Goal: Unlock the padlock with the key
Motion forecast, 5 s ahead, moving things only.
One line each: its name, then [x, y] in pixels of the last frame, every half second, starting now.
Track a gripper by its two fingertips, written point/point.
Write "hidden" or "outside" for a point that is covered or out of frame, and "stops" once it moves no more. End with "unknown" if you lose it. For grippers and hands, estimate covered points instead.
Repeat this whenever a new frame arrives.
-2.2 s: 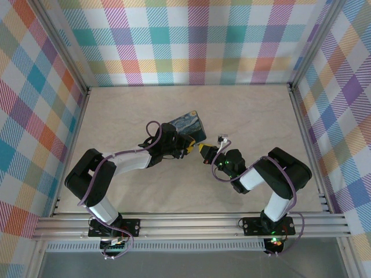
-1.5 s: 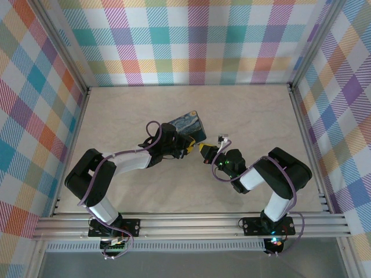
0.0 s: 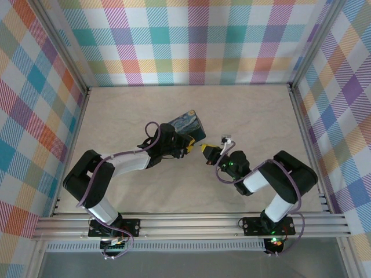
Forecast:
Starry Night tin box: [184, 129] [184, 129] [184, 129] [184, 129] [184, 129] [184, 129] [184, 129] [183, 130] [182, 130] [180, 133] [177, 136]
small blue padlock: [192, 144] [192, 142] [192, 142] [192, 142] [193, 142] [193, 142] [193, 142] [193, 142] [192, 143] [189, 146] [186, 150]
small metal key: [197, 144] [197, 142] [198, 141] [198, 142] [198, 142] [198, 141] [198, 141] [198, 141] [196, 143] [193, 146] [190, 152]
robot's left gripper: [193, 144]/[193, 141] [193, 142]/[194, 139] [193, 142]/[194, 139] [193, 142]/[194, 139] [194, 142]/[194, 139] [194, 143]/[194, 140] [194, 143]/[194, 140] [193, 143]/[193, 140] [193, 144]/[194, 141] [190, 147]/[192, 144] [187, 151]/[189, 149]
robot's right gripper: [204, 145]/[204, 145] [204, 141]/[204, 141] [202, 140]/[203, 140] [202, 141]/[202, 141] [203, 141]/[203, 141] [203, 140]/[203, 140] [201, 140]/[202, 140] [200, 142]/[200, 142] [199, 143]/[199, 143] [195, 146]/[195, 146] [192, 152]/[192, 152]

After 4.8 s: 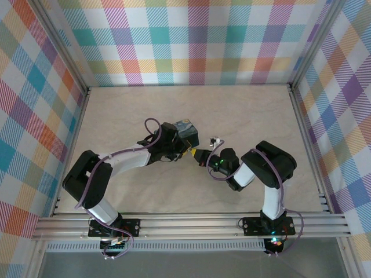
small blue padlock: [187, 149] [184, 153] [184, 152] [183, 152] [181, 149] stops
small metal key: [191, 151] [188, 155] [188, 156] [187, 156] [185, 154] stops
robot's left gripper: [188, 150]/[190, 148] [184, 155]/[187, 151] [175, 156]/[182, 147] [174, 163]/[178, 156] [167, 151]/[169, 148] [167, 150]/[171, 145] [177, 154]/[180, 147] [180, 151]/[182, 147] [182, 148]/[183, 146] stops
robot's right gripper: [193, 150]/[193, 150] [190, 154]/[191, 155] [190, 157]/[190, 157] [188, 157]/[189, 157] [187, 155]/[187, 155] [185, 152]/[185, 152] [185, 152]/[185, 152] [185, 152]/[185, 152] [186, 151]/[186, 151] [188, 150]/[193, 153] [189, 147]/[200, 141]

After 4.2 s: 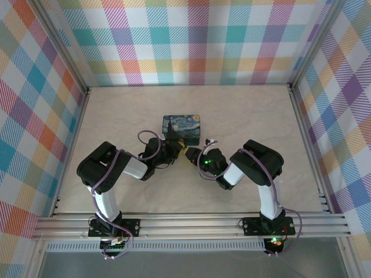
robot's right gripper: [185, 150]/[187, 151] [192, 150]/[200, 153] [189, 153]/[199, 141] [188, 162]/[193, 149] [187, 155]/[189, 150] [188, 151]/[188, 151] [187, 153]/[190, 148] [189, 157]/[191, 152] [186, 155]/[188, 151] [187, 152]/[187, 151] [187, 152]/[187, 151]

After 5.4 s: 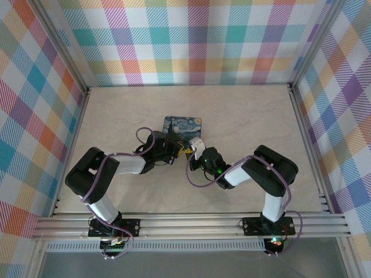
small metal key: [185, 152] [185, 151] [185, 151] [185, 151] [184, 151] [182, 152] [180, 153] stops
robot's left gripper: [183, 148]/[183, 148] [182, 148]/[183, 148] [182, 154]/[185, 148] [160, 147]/[165, 135] [148, 133]/[158, 122] [157, 133]/[167, 125] [163, 135]/[170, 130] [164, 142]/[171, 137] stops
robot's right gripper: [186, 151]/[186, 151] [186, 150]/[186, 150] [185, 151]/[186, 151] [185, 151]/[185, 151] [187, 151]/[187, 151] [190, 152]/[193, 153] [188, 140]/[194, 141] [190, 142]/[197, 143] [182, 146]/[190, 146] [180, 146]/[186, 146] [180, 146]/[185, 146]

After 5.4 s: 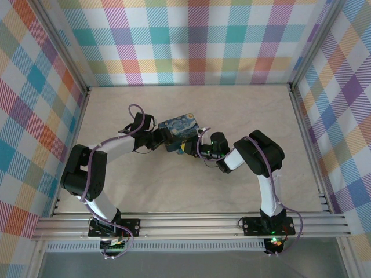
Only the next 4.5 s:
small blue padlock: [181, 150] [182, 150] [184, 148] [189, 144] [197, 148] [203, 159] [208, 171] [212, 181] stops
small metal key: [178, 153] [178, 154] [181, 152] [185, 148] [193, 152] [199, 163] [205, 176] [210, 186] stops
robot's left gripper: [163, 143]/[171, 138] [163, 143]/[170, 138] [163, 143]/[170, 138] [161, 144]/[170, 138] [151, 136]/[164, 128] [128, 142]/[145, 132] [127, 145]/[144, 135] [128, 146]/[145, 137] [110, 135]/[130, 126] [108, 138]/[129, 133]
robot's right gripper: [182, 146]/[185, 146] [184, 147]/[185, 147] [187, 145]/[187, 145] [192, 141]/[193, 141] [200, 143]/[200, 143] [212, 163]/[213, 163] [216, 176]/[216, 176] [211, 174]/[215, 175] [223, 145]/[241, 145] [243, 140]/[262, 140]

